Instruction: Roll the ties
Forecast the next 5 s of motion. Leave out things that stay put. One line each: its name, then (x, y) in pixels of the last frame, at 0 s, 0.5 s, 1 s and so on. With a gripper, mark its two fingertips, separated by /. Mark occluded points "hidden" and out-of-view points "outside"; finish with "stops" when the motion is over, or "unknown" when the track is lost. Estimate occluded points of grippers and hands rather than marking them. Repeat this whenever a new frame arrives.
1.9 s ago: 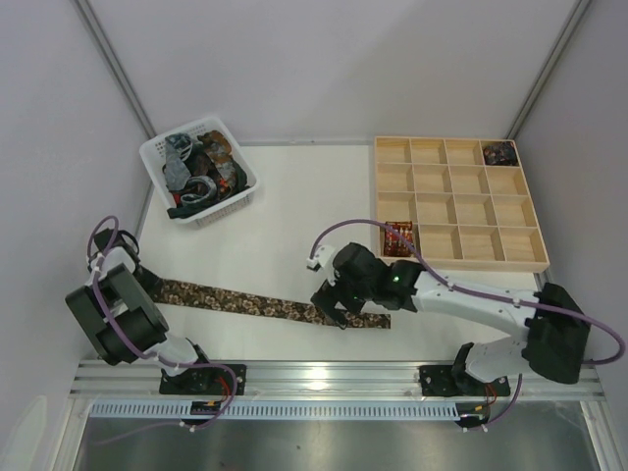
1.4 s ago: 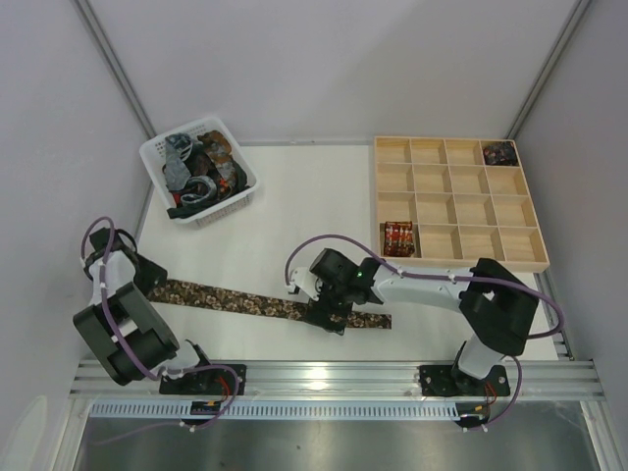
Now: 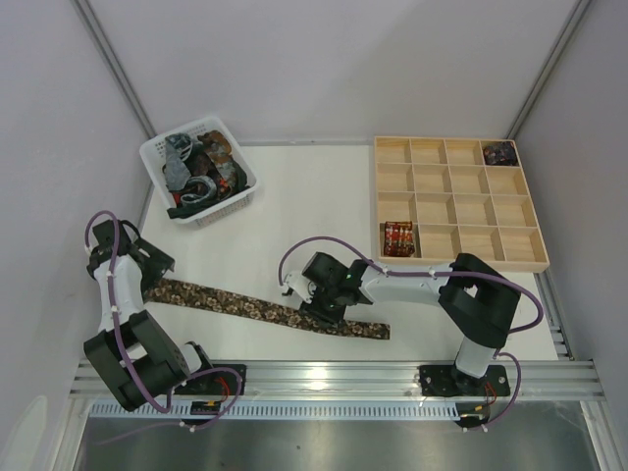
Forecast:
robot's left gripper: (151, 296)/(170, 271) (169, 281)/(186, 260) (315, 286)/(316, 285) (358, 324)/(358, 324) (361, 330)/(361, 330) (360, 332)/(360, 332) (360, 332)/(360, 332) (360, 333)/(360, 333) (360, 333)/(360, 333) (350, 330)/(350, 330) (347, 325)/(347, 325)
robot's right gripper: (323, 327)/(326, 317) (328, 299)/(341, 283) (379, 318)/(386, 318) (389, 319)/(397, 322) (381, 323)/(403, 333) (378, 326)/(395, 332) (376, 326)/(383, 329) (370, 318)/(370, 318) (356, 318)/(356, 318) stops

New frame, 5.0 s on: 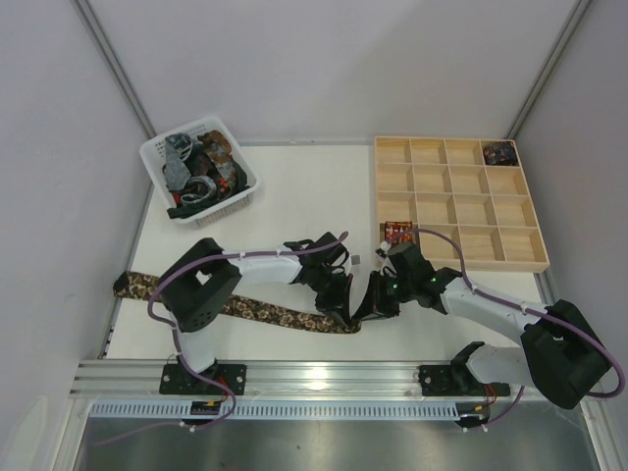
robot's left gripper: (349, 325)/(349, 325) (354, 328)/(354, 328) (343, 326)/(343, 326) (331, 326)/(331, 326) (332, 326)/(332, 326) (332, 326)/(332, 326) (327, 326)/(327, 326) (322, 323)/(322, 323) (327, 323)/(327, 323) (333, 321)/(333, 321) (332, 327)/(332, 327)
robot's right gripper: (355, 318)/(355, 318) (355, 318)/(355, 318) (355, 320)/(356, 320) (355, 324)/(356, 324) (343, 319)/(344, 319) (336, 321)/(337, 321) (329, 319)/(337, 321) (330, 320)/(339, 323) (332, 317)/(333, 318) (334, 319)/(334, 319) (334, 301)/(342, 301)

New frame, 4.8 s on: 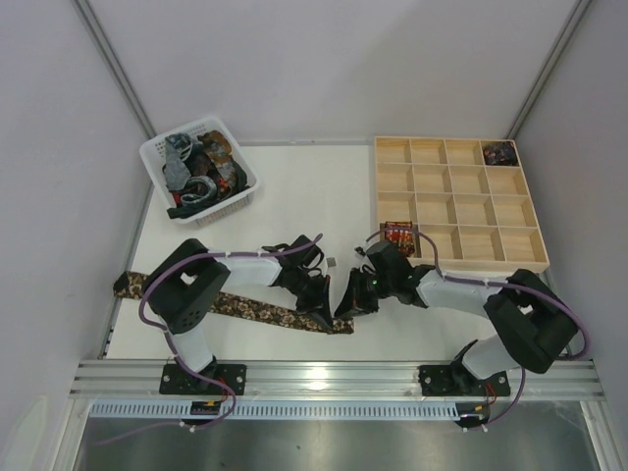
robot's left gripper: (332, 327)/(332, 327) (332, 328)/(332, 328) (333, 325)/(333, 325) (333, 324)/(333, 324) (331, 319)/(331, 319) stops
robot's right gripper: (335, 314)/(335, 314) (340, 316)/(355, 292) (346, 338)/(351, 305) (338, 333)/(341, 306) (334, 323)/(336, 311) (335, 325)/(345, 294) (341, 298)/(367, 285) (347, 310)/(365, 313) (342, 310)/(355, 313) (344, 312)/(346, 313) (342, 307)/(343, 308)

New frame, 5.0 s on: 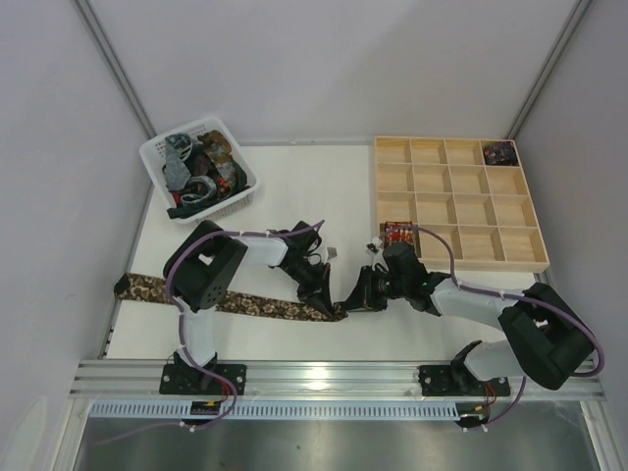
robot's left gripper: (333, 314)/(333, 314) (337, 314)/(337, 314) (336, 314)/(336, 314) (328, 313)/(328, 313) (309, 308)/(309, 308) (308, 310)/(308, 310) (309, 311)/(309, 311) (308, 312)/(308, 312) (305, 312)/(305, 312) (305, 309)/(305, 309) (314, 305)/(314, 305)
robot's right gripper: (342, 308)/(343, 308) (336, 307)/(337, 308) (332, 313)/(333, 313) (331, 312)/(332, 312) (330, 309)/(331, 309) (320, 307)/(321, 307) (314, 307)/(320, 308) stops

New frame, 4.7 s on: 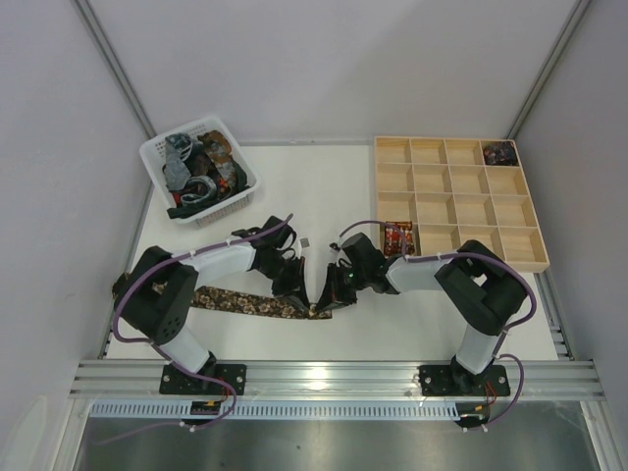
robot's left gripper: (309, 307)/(309, 307) (314, 307)/(314, 307) (314, 308)/(314, 308) (312, 306)/(312, 306) (314, 305)/(314, 305) (314, 305)/(314, 305) (312, 301)/(312, 301) (312, 300)/(312, 300) (311, 299)/(311, 299) stops
robot's right gripper: (317, 309)/(317, 309) (317, 309)/(317, 309) (317, 295)/(334, 284) (330, 321)/(335, 291) (321, 322)/(322, 292) (323, 314)/(324, 293) (321, 314)/(323, 294) (314, 317)/(318, 287) (308, 311)/(311, 293) (313, 312)/(324, 283) (317, 295)/(339, 272)

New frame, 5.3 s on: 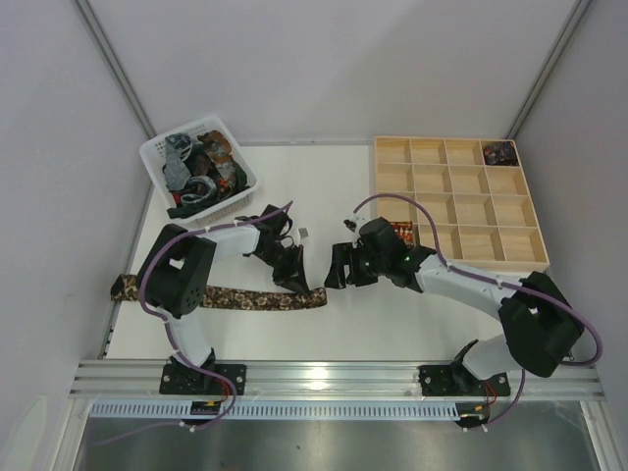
brown floral tie: (213, 297) (213, 297) (213, 297) (213, 297) (216, 297) (225, 298) (233, 298) stops
robot's left gripper: (309, 294)/(309, 294) (308, 294)/(308, 294) (308, 294)/(308, 294) (308, 294)/(308, 294) (308, 293)/(308, 293) (310, 292)/(310, 292) (330, 304)/(330, 304) (336, 305)/(336, 305) stops
robot's right gripper: (325, 284)/(345, 281) (316, 297)/(331, 301) (312, 295)/(325, 300) (311, 295)/(323, 300) (317, 299)/(319, 300) (330, 304)/(331, 305) (345, 306)/(346, 307) (351, 308)/(352, 309) (350, 308)/(352, 308) (341, 301)/(343, 302) (334, 305)/(336, 305)

